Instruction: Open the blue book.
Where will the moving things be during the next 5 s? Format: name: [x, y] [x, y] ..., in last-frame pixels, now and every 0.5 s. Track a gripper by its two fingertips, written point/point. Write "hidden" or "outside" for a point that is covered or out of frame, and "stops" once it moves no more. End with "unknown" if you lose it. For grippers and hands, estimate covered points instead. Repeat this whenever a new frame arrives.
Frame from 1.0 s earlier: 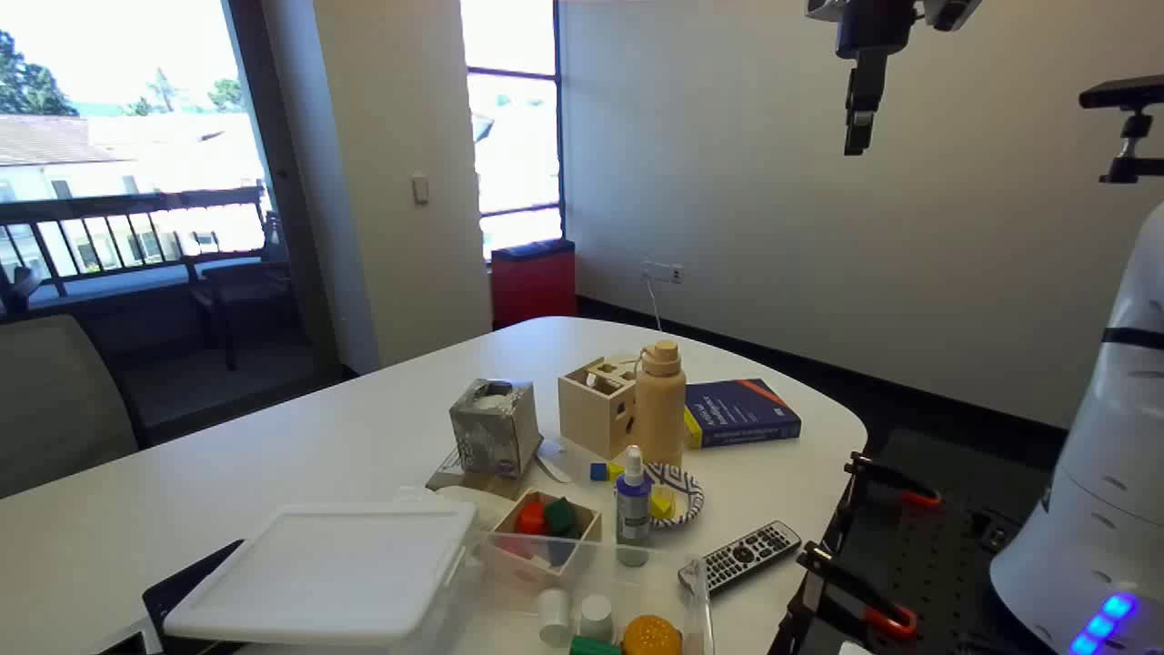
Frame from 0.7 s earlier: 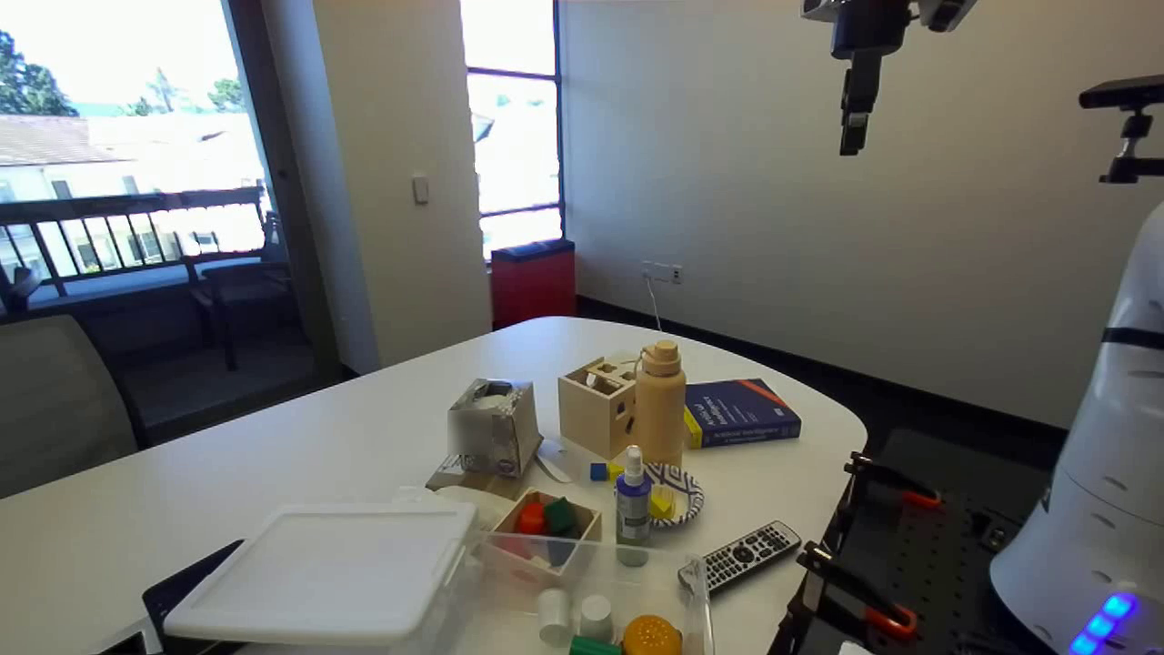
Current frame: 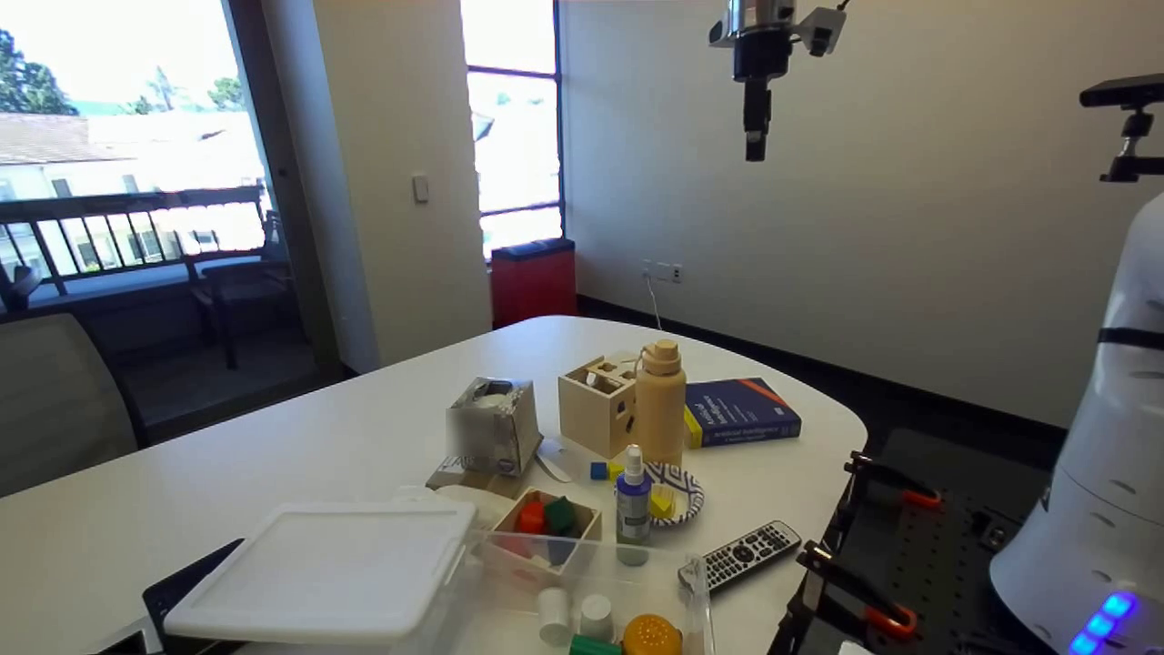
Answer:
gripper: [755, 163]/[753, 163] [739, 208]/[735, 202] [743, 254]/[736, 251] [751, 301]/[741, 297] [760, 338]/[748, 334] [759, 337]/[747, 333] [749, 347]/[737, 344] [737, 365]/[726, 363] [721, 364]/[709, 364] [706, 366]/[690, 371] [716, 375]/[698, 381]

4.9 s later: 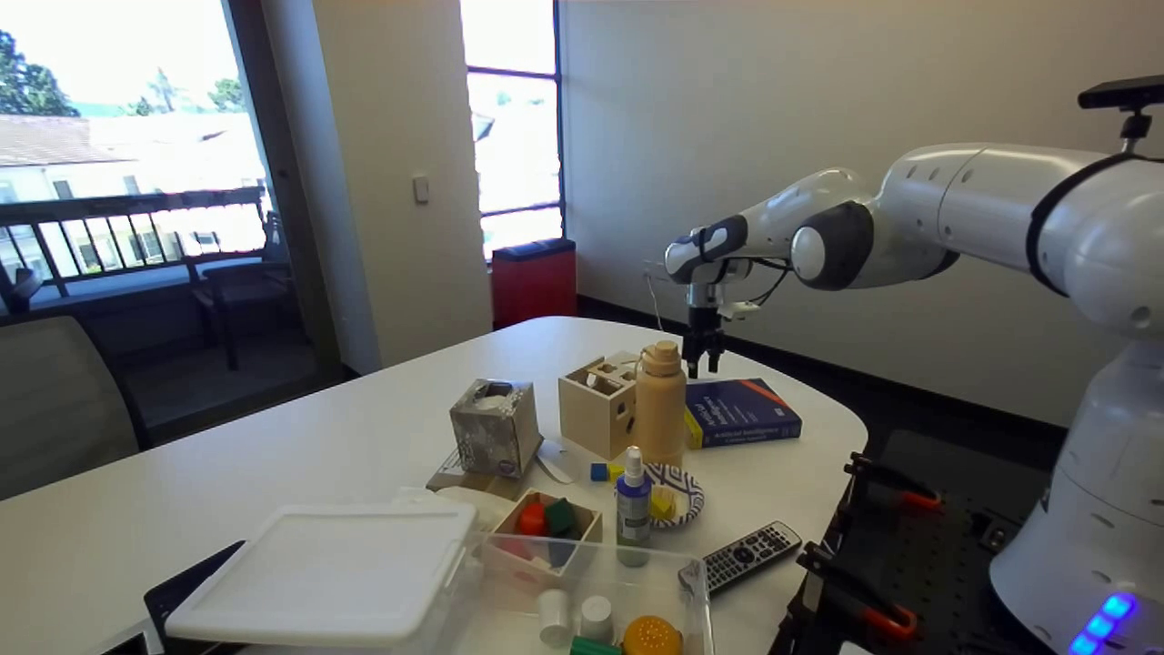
blue book: [738, 411] [738, 411] [740, 411] [743, 407] [746, 404] [749, 402] [751, 404] [753, 407] [763, 427] [758, 446] [758, 446]
gripper: [712, 372]/[694, 378] [724, 382]/[705, 389] [730, 386]/[711, 392] [744, 392]/[724, 393] [754, 388]/[738, 381] [763, 388]/[749, 373] [775, 392]/[765, 375] [795, 403]/[786, 386] [812, 424]/[802, 407] [792, 436]/[788, 426] [766, 415]/[765, 408]

